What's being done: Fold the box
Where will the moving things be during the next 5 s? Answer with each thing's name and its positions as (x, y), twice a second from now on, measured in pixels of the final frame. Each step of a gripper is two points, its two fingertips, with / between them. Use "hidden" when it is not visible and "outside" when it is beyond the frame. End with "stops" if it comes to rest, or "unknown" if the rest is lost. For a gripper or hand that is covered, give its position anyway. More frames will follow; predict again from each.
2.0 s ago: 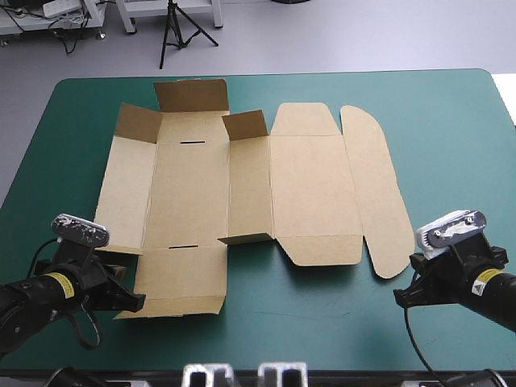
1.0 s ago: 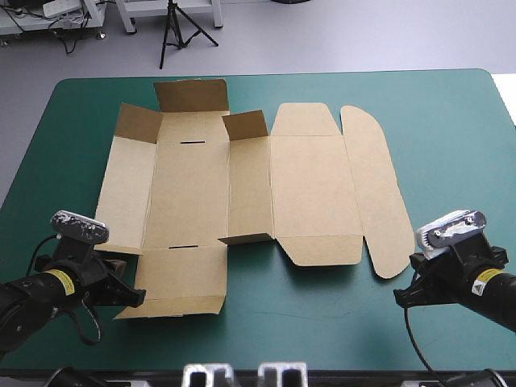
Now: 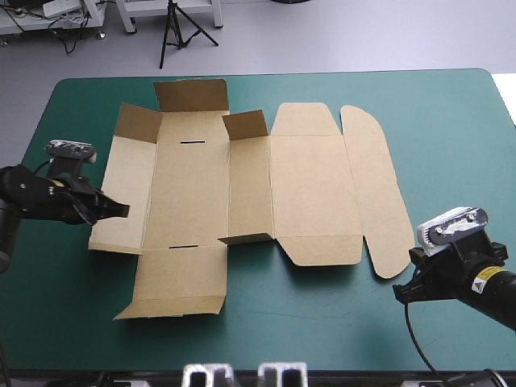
brown cardboard box: (248, 193) (248, 193) (248, 193) (249, 194) (263, 195) (278, 197) (280, 210) (265, 240) (276, 247) (279, 251) (273, 246)
left gripper: (105, 198)/(108, 206) (73, 198)/(74, 211) (104, 199)/(90, 212) (124, 203)/(115, 210) (145, 170)/(138, 175) (166, 136)/(161, 141) (199, 115)/(197, 120) (252, 113)/(250, 121) (252, 127)/(250, 136) (249, 138)/(246, 147) (238, 138)/(236, 146)
right gripper: (411, 256)/(414, 251) (408, 256)/(411, 251) (404, 256)/(407, 251) (403, 256)/(406, 251) (403, 249)/(406, 244) (403, 242)/(406, 236) (412, 219)/(415, 213) (434, 173)/(438, 166) (435, 139)/(438, 132) (412, 108)/(415, 102) (382, 99)/(384, 93)

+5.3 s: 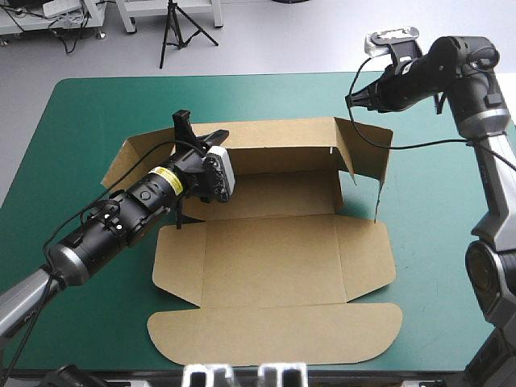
brown cardboard box: (266, 238) (263, 239) (253, 237) (254, 238) (254, 241) (254, 244) stops
left gripper: (228, 132)/(227, 139) (230, 133)/(228, 140) (228, 134)/(226, 141) (228, 135)/(226, 142) (233, 140)/(231, 147) (238, 145)/(236, 152) (242, 149)/(240, 156) stops
right gripper: (370, 105)/(372, 100) (351, 125)/(353, 120) (348, 144)/(350, 139) (351, 149)/(353, 144) (348, 160)/(349, 155) (344, 172)/(345, 167) (339, 185)/(340, 180) (330, 202)/(332, 197) (320, 211)/(322, 207) (315, 202)/(317, 198) (320, 196)/(323, 191)

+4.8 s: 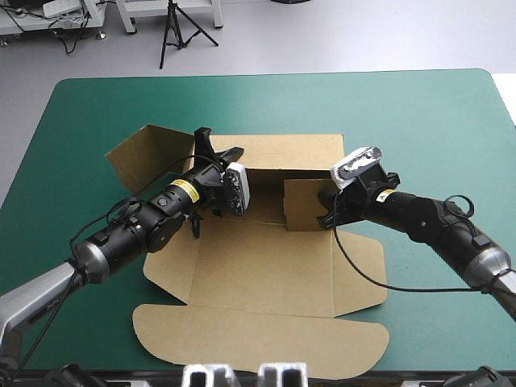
brown cardboard box: (254, 246) (254, 246) (257, 245) (265, 246) (266, 246) (259, 242) (240, 233) stops
left gripper: (244, 149)/(242, 156) (243, 148)/(242, 156) (243, 146)/(242, 153) (246, 145)/(244, 152) (246, 145)/(244, 152) (237, 139)/(235, 146) (214, 129)/(213, 137) stops
right gripper: (318, 198)/(320, 193) (324, 193)/(327, 189) (324, 190)/(327, 185) (327, 185)/(329, 181) (349, 165)/(352, 160) (353, 146)/(356, 142) (341, 138)/(344, 133) (327, 141)/(329, 137) (313, 145)/(314, 141) (317, 164)/(318, 160) (307, 188)/(309, 184)

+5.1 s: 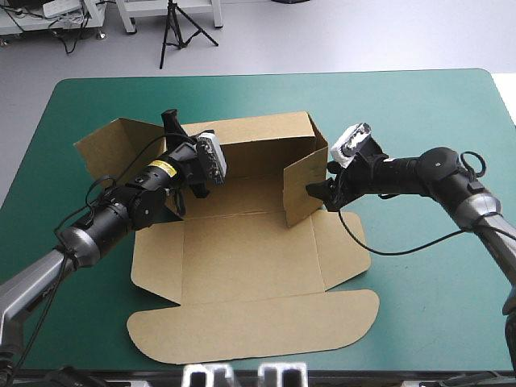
brown cardboard box: (239, 233) (239, 234) (239, 234) (239, 235) (252, 239) (267, 245) (284, 254) (304, 255) (308, 248) (300, 241) (297, 239)
left gripper: (214, 131)/(213, 139) (216, 131)/(215, 139) (215, 135)/(215, 143) (215, 139)/(215, 148) (229, 156)/(229, 164) (246, 176)/(248, 183) (216, 154)/(213, 161) (127, 126)/(122, 136) (98, 134)/(94, 145) (100, 138)/(97, 148) (100, 137)/(97, 148)
right gripper: (306, 190)/(307, 186) (283, 177)/(285, 173) (291, 168)/(296, 163) (300, 160)/(307, 153) (306, 157)/(314, 150) (312, 157)/(320, 150) (316, 158)/(324, 151) (334, 151)/(342, 145) (332, 151)/(339, 146) (324, 142)/(331, 138) (332, 123)/(344, 123)

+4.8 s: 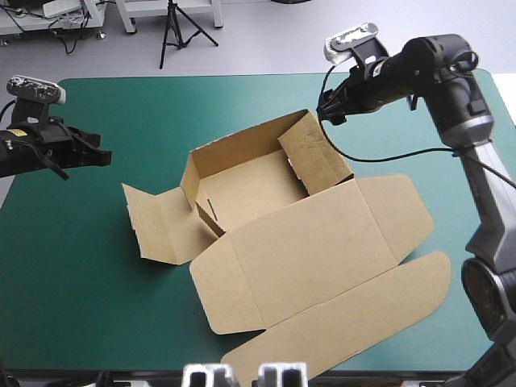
brown cardboard box: (297, 239) (297, 239) (293, 237) (290, 236) (293, 216) (301, 182) (309, 148) (313, 150) (319, 160) (312, 158) (294, 156)
left gripper: (100, 137)/(97, 148) (100, 137)/(97, 148) (103, 138)/(100, 149) (106, 140)/(103, 150) (110, 135)/(107, 146) (114, 126)/(113, 139) (119, 116)/(118, 133) (153, 108)/(155, 125) (189, 105)/(192, 121) (206, 104)/(209, 120) (195, 104)/(202, 116)
right gripper: (332, 123)/(341, 120) (331, 123)/(347, 126) (328, 138)/(341, 138) (325, 153)/(336, 150) (340, 139)/(351, 135) (369, 105)/(380, 101) (397, 71)/(409, 67) (390, 67)/(402, 64) (374, 72)/(384, 68) (356, 76)/(366, 73) (336, 77)/(346, 74)

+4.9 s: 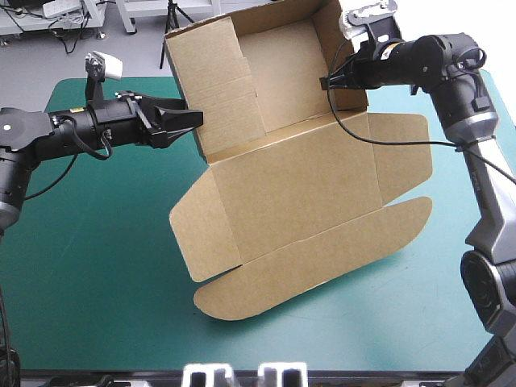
brown cardboard box: (296, 156) (278, 148) (298, 175) (306, 195) (296, 201) (297, 210) (292, 223) (287, 237) (284, 245) stops
left gripper: (196, 105)/(202, 119) (187, 94)/(196, 94) (204, 117)/(215, 114) (212, 132)/(224, 129) (205, 133)/(216, 133) (211, 144)/(220, 145) (219, 157)/(226, 158) (226, 169)/(232, 171) (222, 167)/(228, 166) (200, 140)/(208, 127) (141, 152)/(150, 143)
right gripper: (338, 77)/(347, 74) (323, 76)/(332, 73) (336, 92)/(345, 90) (343, 109)/(352, 107) (339, 123)/(348, 121) (336, 133)/(344, 131) (328, 150)/(336, 148) (320, 166)/(327, 164) (318, 169)/(325, 168) (326, 150)/(333, 148) (326, 145)/(334, 144)

